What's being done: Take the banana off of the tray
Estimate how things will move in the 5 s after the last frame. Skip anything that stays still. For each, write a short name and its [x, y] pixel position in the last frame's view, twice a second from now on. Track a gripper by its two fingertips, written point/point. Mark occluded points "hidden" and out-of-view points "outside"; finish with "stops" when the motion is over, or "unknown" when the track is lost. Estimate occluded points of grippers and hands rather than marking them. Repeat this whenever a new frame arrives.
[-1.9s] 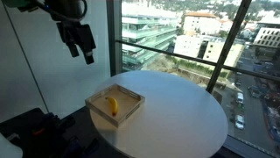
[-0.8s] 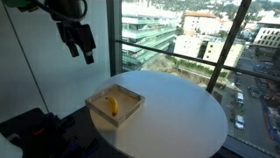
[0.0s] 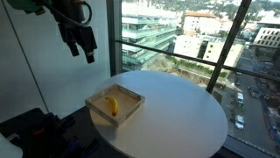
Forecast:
gripper: [90, 64]/[76, 57] [95, 60]/[80, 54] [102, 58]/[87, 52] [109, 58]/[94, 53] [112, 58]/[98, 53] [116, 58]/[101, 54] [120, 57]/[104, 54] [122, 55]/[105, 55] [123, 54]/[106, 54] [121, 57]/[105, 57] [119, 62]/[103, 62]

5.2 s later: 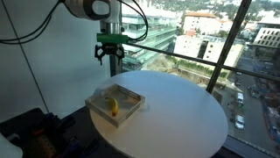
gripper: [118, 65]/[102, 65] [116, 69]/[100, 69] [116, 69]/[100, 69] [116, 69]/[100, 69] [117, 69]/[102, 70] [118, 72]/[104, 73] [118, 75]/[104, 76] [118, 79]/[104, 80] [118, 82]/[104, 83] [118, 85]/[105, 86] [120, 88]/[106, 89]

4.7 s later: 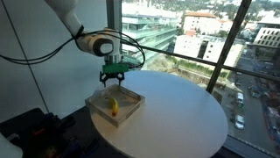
gripper: [119, 86]/[105, 87] [120, 89]/[107, 90] [119, 91]/[107, 92] [120, 94]/[108, 95] [121, 97]/[108, 98] [121, 98]/[108, 99] [122, 99]/[109, 101] [123, 101]/[110, 102] [122, 102]/[110, 103] [121, 103]/[112, 104] [119, 104]/[114, 104]

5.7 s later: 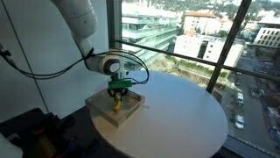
yellow banana: [118, 103] [117, 98] [117, 93] [117, 89] [114, 87] [112, 85] [113, 85] [117, 86] [121, 88] [126, 89] [131, 91]
gripper: [121, 101]/[115, 101] [121, 97]/[115, 97] [121, 91]/[115, 92] [121, 87]/[115, 87] [120, 84]/[114, 84] [119, 83]/[113, 82] [121, 83]/[116, 81] [125, 85]/[120, 83] [129, 87]/[124, 85] [133, 88]/[128, 86] [139, 90]/[134, 88]

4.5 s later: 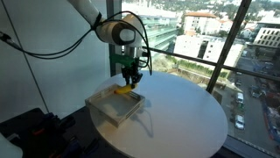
yellow banana: [125, 89] [131, 91] [136, 96] [137, 99] [137, 103] [136, 107] [134, 110] [133, 113] [133, 116] [135, 119] [140, 123]
gripper: [132, 88]/[128, 86] [138, 90]/[134, 88] [143, 95]/[139, 92] [146, 98]/[141, 95] [145, 103]/[141, 99] [144, 106]/[140, 103] [143, 110]/[138, 106] [142, 113]/[137, 109] [141, 116]/[137, 113] [143, 118]/[136, 113] [145, 118]/[134, 110]

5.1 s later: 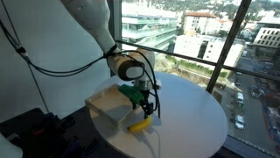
gripper: [145, 118]/[134, 109] [145, 116]/[135, 108] [144, 110]/[133, 102] [141, 103]/[130, 96] [137, 96]/[126, 90] [131, 90]/[121, 84] [128, 84]/[118, 78] [125, 78]/[114, 73] [121, 73]/[111, 68] [117, 68]/[107, 64] [114, 65]/[103, 61]

